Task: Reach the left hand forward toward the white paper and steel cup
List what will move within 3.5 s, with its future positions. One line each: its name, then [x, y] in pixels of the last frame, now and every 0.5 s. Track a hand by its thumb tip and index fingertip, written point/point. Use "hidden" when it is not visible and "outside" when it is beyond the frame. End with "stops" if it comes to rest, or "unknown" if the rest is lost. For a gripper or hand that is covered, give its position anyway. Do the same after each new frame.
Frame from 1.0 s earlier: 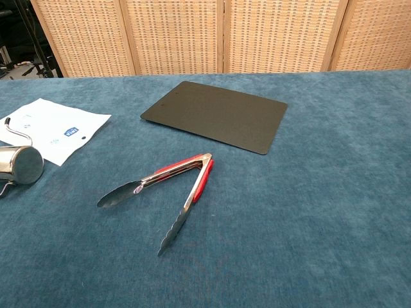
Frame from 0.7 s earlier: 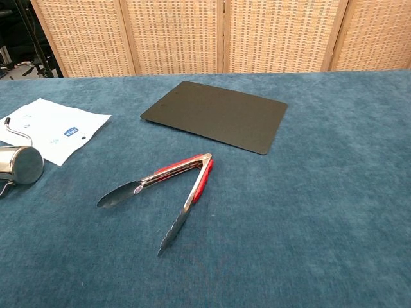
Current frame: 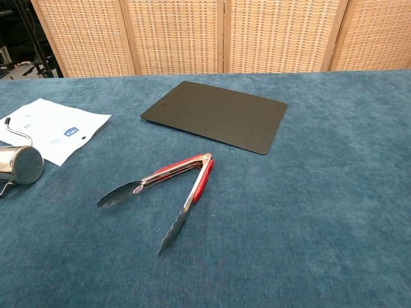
left robot hand: outside outside outside outside outside outside [10, 106]/[0, 90] [13, 115]/[0, 98]

